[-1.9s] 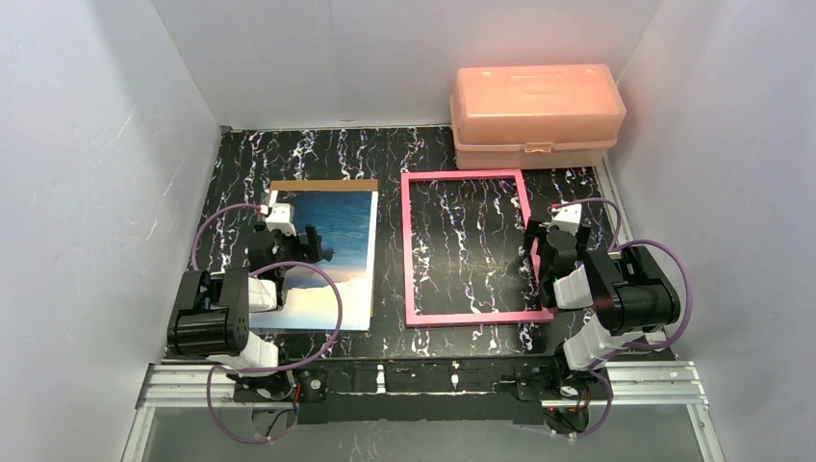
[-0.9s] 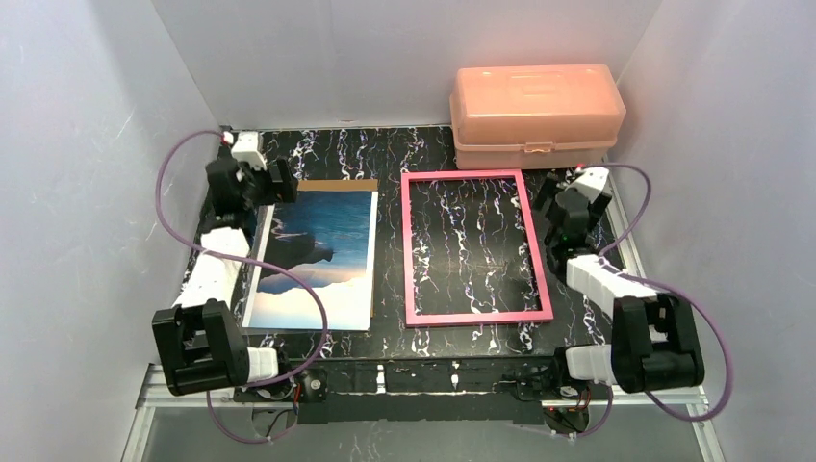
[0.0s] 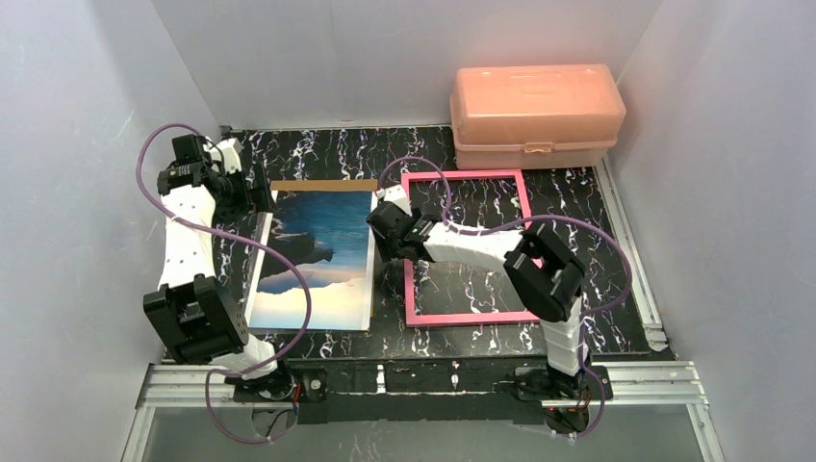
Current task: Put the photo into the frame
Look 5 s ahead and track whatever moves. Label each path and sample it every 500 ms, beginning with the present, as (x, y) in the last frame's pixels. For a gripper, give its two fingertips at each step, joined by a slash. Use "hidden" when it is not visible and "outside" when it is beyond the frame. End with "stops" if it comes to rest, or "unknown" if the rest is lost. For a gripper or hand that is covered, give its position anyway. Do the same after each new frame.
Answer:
pink wooden picture frame: (471, 244) (471, 244) (467, 243) (432, 219) (384, 191) (353, 176) (344, 176) (367, 189) (385, 206) (407, 235) (437, 261)
robot's left gripper: (240, 218)/(276, 209) (253, 227)/(288, 220) (272, 232)/(305, 228) (279, 229)/(310, 222) (315, 236)/(341, 225) (347, 232)/(371, 222) (359, 229)/(366, 226) (345, 231)/(351, 229) (337, 238)/(344, 236) (346, 256)/(353, 256) (363, 266)/(374, 268)
robot's right gripper: (391, 249)/(416, 241) (402, 257)/(417, 251) (404, 255)/(410, 253) (374, 209)/(382, 210) (344, 174)/(350, 176) (336, 153)/(339, 157) (334, 149)/(336, 154) (383, 149)/(388, 159) (425, 174)/(432, 179) (467, 217)/(476, 220) (506, 254)/(516, 256)

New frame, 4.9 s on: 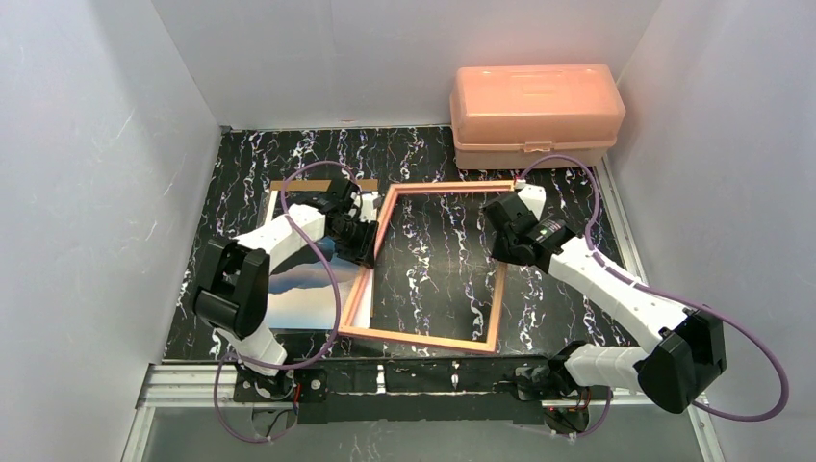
pink wooden picture frame: (436, 262) (445, 258) (454, 254) (460, 254) (459, 252) (459, 251) (460, 251) (460, 251) (465, 250) stops
robot's left gripper: (363, 263)/(372, 265) (363, 267)/(380, 272) (332, 266)/(343, 272) (320, 264)/(332, 271) (313, 246)/(329, 251) (301, 241)/(317, 243) (251, 237)/(281, 235) (213, 249)/(249, 246) (208, 256)/(244, 255) (224, 277)/(243, 276) (229, 273)/(242, 271)
robot's right gripper: (501, 252)/(510, 254) (516, 247)/(525, 249) (516, 239)/(525, 239) (521, 239)/(530, 238) (519, 242)/(527, 242) (516, 244)/(534, 243) (485, 226)/(512, 222) (362, 251)/(388, 242) (363, 269)/(390, 263) (357, 267)/(385, 266) (348, 264)/(376, 266)

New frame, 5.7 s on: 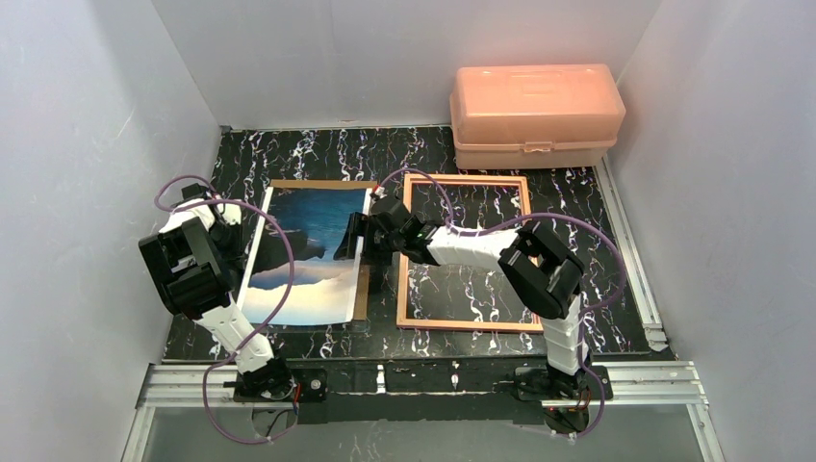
clear plastic sheet: (307, 258) (309, 258) (315, 258) (319, 257) (318, 256) (315, 252) (314, 250) (312, 248) (330, 246) (369, 227) (419, 189)
robot's left gripper: (240, 269)/(245, 268) (242, 268)/(245, 268) (250, 267)/(251, 267) (256, 266)/(257, 266) (256, 266)/(257, 266) (257, 266)/(258, 266) (257, 266)/(257, 266) (255, 266)/(256, 266) (255, 266)/(256, 266) (258, 264)/(262, 264) (288, 242)/(302, 241)
robot's right gripper: (335, 257)/(360, 261) (360, 267)/(387, 270) (356, 270)/(383, 274) (350, 267)/(376, 274) (349, 261)/(373, 269) (329, 249)/(346, 259) (330, 252)/(344, 261) (344, 250)/(350, 255) (369, 242)/(370, 242) (406, 217)/(406, 217) (442, 186)/(442, 186)

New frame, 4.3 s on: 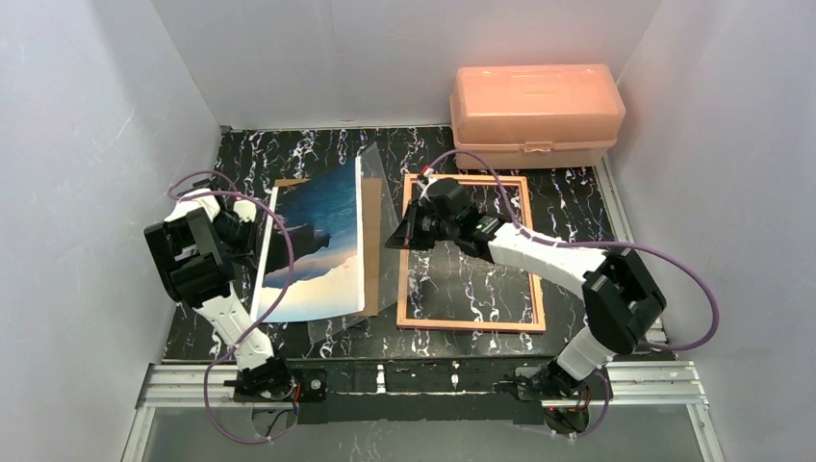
clear plastic sheet: (347, 244) (403, 203) (422, 175) (398, 157) (388, 151) (382, 154) (377, 159) (379, 158) (381, 158) (388, 164) (460, 175)
robot's left gripper: (256, 267)/(258, 267) (273, 255)/(281, 255) (306, 199)/(326, 189) (327, 189)/(329, 172) (322, 178)/(321, 171) (324, 183)/(321, 171) (318, 174)/(318, 174) (317, 175)/(317, 174) (317, 177)/(317, 177) (322, 185)/(322, 182) (350, 231)/(370, 229)
robot's right gripper: (388, 243)/(388, 243) (435, 191)/(435, 191) (444, 182)/(444, 182) (433, 173)/(433, 173) (433, 170)/(433, 170) (427, 172)/(427, 172) (426, 178)/(427, 178) (419, 169)/(431, 172) (442, 158)/(449, 161) (437, 164)/(437, 164) (492, 168)/(492, 168)

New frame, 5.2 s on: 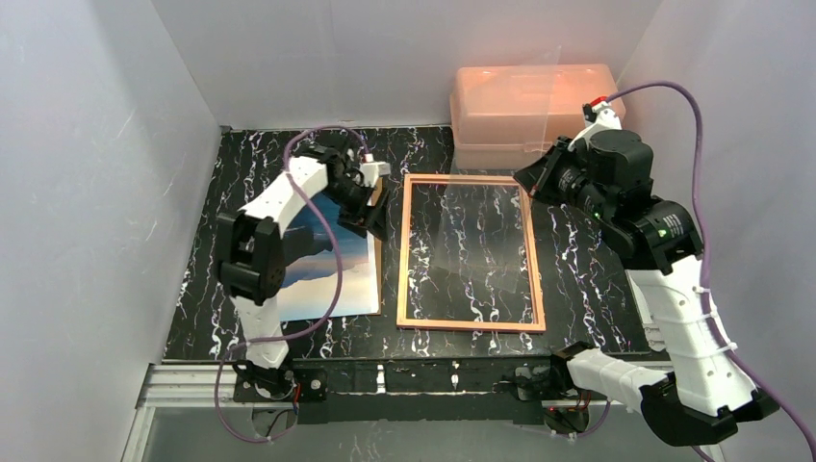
pink wooden picture frame: (468, 249) (467, 249) (466, 249) (449, 256) (423, 255) stops
seascape photo: (319, 250) (319, 250) (318, 250) (311, 249) (298, 245) stops
brown backing board: (324, 245) (324, 245) (324, 245) (318, 244) (302, 243) stops
clear plastic sheet: (493, 180) (506, 192) (503, 193) (484, 195) (470, 200) (450, 214) (431, 229) (412, 244) (421, 244) (422, 244) (427, 240)
robot's left gripper: (367, 237)/(386, 240) (392, 244)/(410, 250) (396, 247)/(405, 250) (376, 247)/(383, 249) (352, 247)/(361, 249) (348, 255)/(361, 254) (324, 241)/(335, 239) (320, 255)/(329, 255) (323, 256)/(331, 256) (335, 258)/(341, 258) (343, 262)/(348, 262)
robot's right gripper: (517, 174)/(517, 174) (532, 185)/(532, 185) (524, 183)/(524, 183) (509, 185)/(509, 185) (496, 188)/(496, 188) (476, 201)/(476, 201) (435, 208)/(435, 208) (435, 236)/(435, 236) (452, 236)/(452, 236) (455, 236)/(455, 236) (460, 232)/(460, 232)

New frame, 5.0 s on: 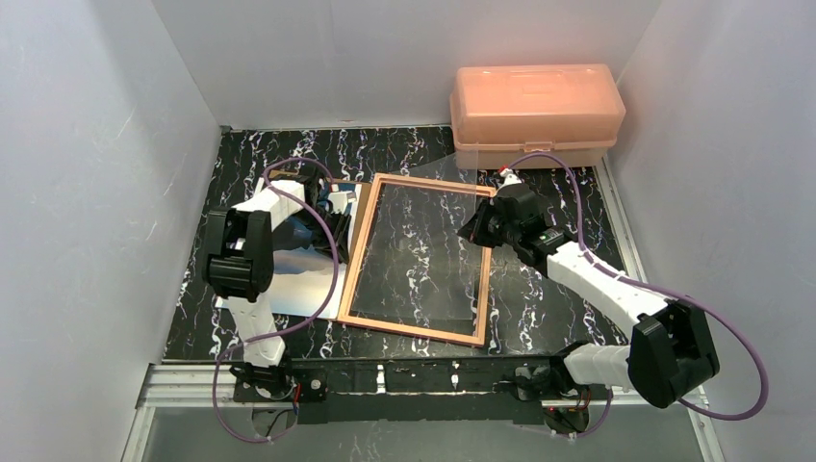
clear plastic sheet: (427, 240) (418, 234) (412, 221) (414, 228) stops
robot's right gripper: (460, 232)/(460, 232) (453, 225)/(453, 225) (442, 205)/(442, 205) (442, 214)/(442, 214) (445, 218)/(445, 218) (450, 214)/(450, 214) (450, 218)/(450, 218) stops

